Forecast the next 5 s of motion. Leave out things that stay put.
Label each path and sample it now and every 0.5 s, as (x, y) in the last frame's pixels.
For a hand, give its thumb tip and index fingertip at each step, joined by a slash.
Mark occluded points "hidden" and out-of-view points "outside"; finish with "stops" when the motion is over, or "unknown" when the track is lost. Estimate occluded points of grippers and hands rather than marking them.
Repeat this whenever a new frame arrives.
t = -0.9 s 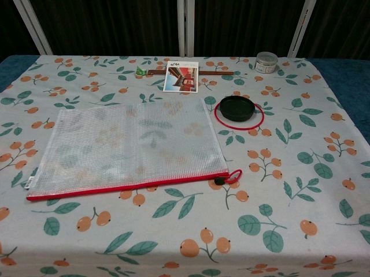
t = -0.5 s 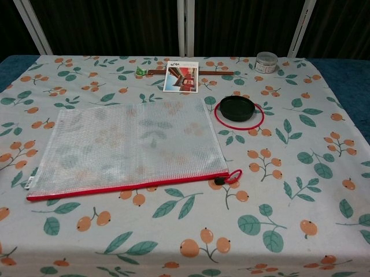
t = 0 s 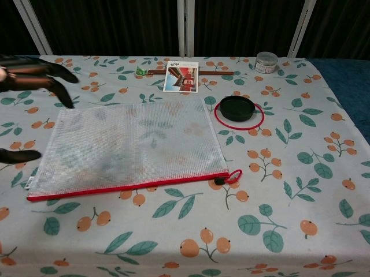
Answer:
white mesh pouch with red zipper: (131, 147) (131, 147) (131, 147) (130, 146) (130, 146) (130, 145) (130, 145) (130, 145) (122, 143) (109, 138) (102, 132)
left robot hand: (40, 155)/(72, 107) (158, 176)/(186, 148) (193, 182)/(218, 156) (219, 182)/(236, 160) (227, 178)/(239, 158) (234, 176)/(241, 161) (236, 176)/(238, 169) (232, 165)/(231, 160) (194, 124)/(192, 120) (143, 79)/(139, 75) (113, 59)/(110, 56)
right robot hand: outside outside outside outside outside outside outside outside outside (236, 70)/(191, 27) (187, 78)/(151, 48)

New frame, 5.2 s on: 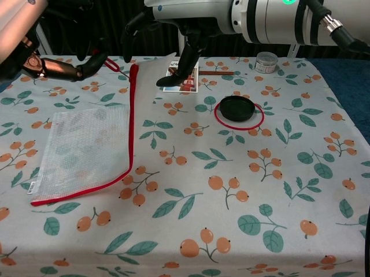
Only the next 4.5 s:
white mesh pouch with red zipper: (101, 130) (103, 120) (99, 99) (110, 68) (124, 42) (139, 35) (147, 32) (158, 45) (182, 126) (199, 157)
left robot hand: (105, 56)/(102, 53) (94, 56)/(92, 52) (86, 64)/(81, 59) (80, 80)/(74, 76) (76, 113)/(71, 111) (71, 135)/(66, 133) (63, 142)/(59, 139) (58, 133)/(63, 93) outside outside
right robot hand: (158, 84)/(127, 61) (133, 67)/(125, 51) (113, 38)/(113, 27) (107, 9)/(110, 4) outside outside outside outside (219, 96)/(215, 88) (316, 132)/(266, 63)

